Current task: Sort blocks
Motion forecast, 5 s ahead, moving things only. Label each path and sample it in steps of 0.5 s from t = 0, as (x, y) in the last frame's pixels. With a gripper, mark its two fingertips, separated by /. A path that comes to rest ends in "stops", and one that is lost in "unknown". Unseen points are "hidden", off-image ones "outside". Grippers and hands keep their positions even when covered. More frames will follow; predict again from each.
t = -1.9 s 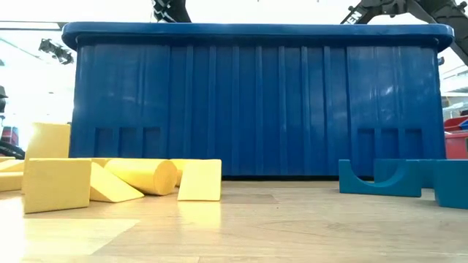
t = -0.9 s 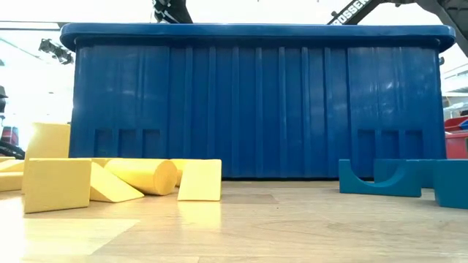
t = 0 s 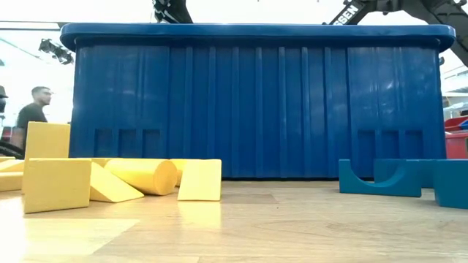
teal square block: hidden hidden hidden hidden (428, 38) (449, 118) (456, 157) hidden hidden hidden hidden
left gripper: (197, 51)/(205, 50) (198, 51)/(205, 49) (199, 49)/(207, 47) (200, 48)/(208, 46) (200, 47)/(208, 46) (200, 47)/(208, 46) (200, 47)/(208, 46) (201, 45)/(208, 43) (202, 32)/(208, 28) (203, 24)/(209, 19) (204, 27)/(210, 23)
right gripper: (289, 150)/(307, 150) (283, 129)/(301, 129) (267, 66)/(285, 66) outside (415, 25)/(441, 32) (436, 102)/(455, 121) (453, 145)/(467, 153) (453, 126)/(467, 130) outside outside (308, 58)/(331, 58)

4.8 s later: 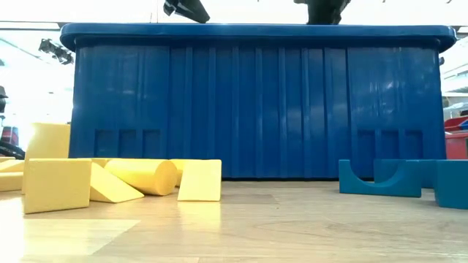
teal triangular block: hidden hidden hidden hidden hidden hidden (339, 6) hidden hidden (413, 133) (408, 177)
small teal block: (395, 173) (395, 173) (395, 173) (395, 173) (395, 173) (395, 173) (395, 173) (395, 173) (395, 173) (371, 173) (333, 173)
left gripper: (204, 23)/(210, 18) (204, 33)/(210, 29) (203, 40)/(208, 37) (202, 41)/(208, 38) (202, 42)/(208, 38) (203, 37)/(209, 34) (204, 37)/(209, 33) (204, 36)/(210, 32) (207, 28)/(212, 24) (211, 17)/(216, 13) (213, 11)/(218, 8)
right gripper: (311, 40)/(333, 40) (303, 84)/(329, 84) (303, 99)/(329, 99) (301, 122)/(326, 122) (304, 140)/(323, 140) (312, 113)/(326, 113) (331, 43)/(344, 49) outside outside (384, 102)/(396, 106) (388, 106)/(399, 105)

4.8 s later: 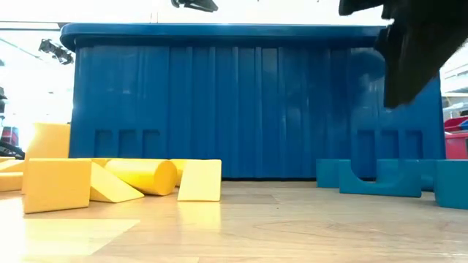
left gripper: (213, 12)/(218, 9) (213, 10)/(218, 7) (213, 14)/(219, 11) (213, 28)/(219, 25) (212, 41)/(219, 38) (212, 48)/(219, 45) (211, 54)/(218, 51) (211, 58)/(218, 56) stops
right gripper: (388, 106)/(399, 105) outside outside outside (307, 124)/(333, 124) (309, 126)/(335, 126) (312, 129)/(338, 129) (310, 127)/(335, 127) (301, 118)/(326, 118) (310, 131)/(336, 131) (315, 138)/(341, 138)

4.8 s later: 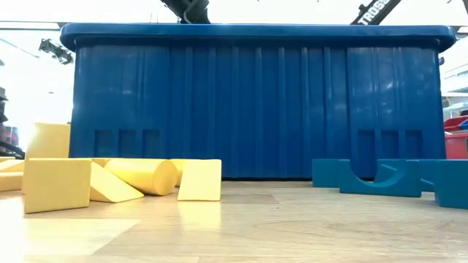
long teal rectangular block: hidden hidden hidden hidden hidden hidden hidden hidden hidden (366, 5) (371, 36)
left gripper: (211, 58)/(218, 56) (211, 58)/(218, 56) (211, 58)/(218, 56) (211, 58)/(218, 56) (211, 58)/(218, 56) (210, 57)/(217, 54) (213, 47)/(220, 44) (218, 35)/(224, 32) (222, 24)/(228, 20) stops
right gripper: (314, 142)/(340, 142) (317, 131)/(342, 131) (319, 130)/(344, 130) (321, 143)/(344, 143) (319, 134)/(338, 134) (306, 123)/(325, 123) (300, 100)/(318, 101) (296, 75)/(314, 78) (289, 28)/(305, 32) (352, 4)/(379, 7) (365, 14)/(392, 19)

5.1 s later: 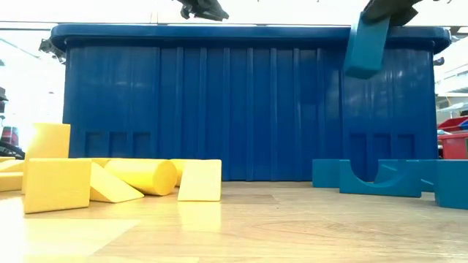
large blue plastic bin: (250, 102) (250, 102) (249, 101) (249, 101) (249, 101) (249, 101) (241, 100) (199, 98) stops
long teal rectangular block: (367, 44) (404, 96) (440, 149) (450, 175) stops
left gripper: (223, 20)/(229, 17) (223, 20)/(229, 17) (223, 20)/(229, 17) (223, 18)/(230, 14) (223, 16)/(230, 12) (222, 21)/(230, 16) (214, 47)/(224, 44) (205, 69)/(219, 67) (181, 81)/(199, 80) (158, 93)/(178, 92) (139, 102)/(161, 102)
right gripper: (363, 16)/(390, 22) (388, 65)/(409, 67) (412, 113)/(428, 112) (450, 45)/(467, 48) outside (347, 52)/(382, 52) (359, 85)/(383, 85) (344, 91)/(362, 91) stops

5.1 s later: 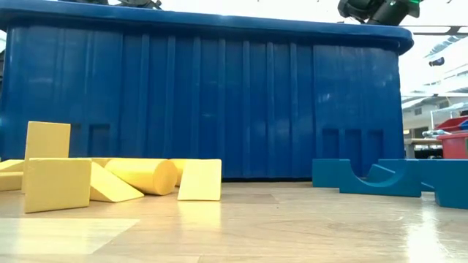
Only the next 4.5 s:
left gripper: (139, 102)/(161, 102) (212, 106)/(234, 106) (227, 88)/(249, 88) (216, 55)/(234, 53) (165, 73)/(183, 73) (165, 84)/(183, 84) stops
right gripper: (347, 91)/(366, 91) (340, 88)/(362, 88) (314, 88)/(340, 88) (292, 84)/(318, 84) (282, 113)/(307, 113) (289, 135)/(311, 135) (293, 126)/(313, 126) (302, 84)/(320, 84) outside (449, 48)/(467, 56)

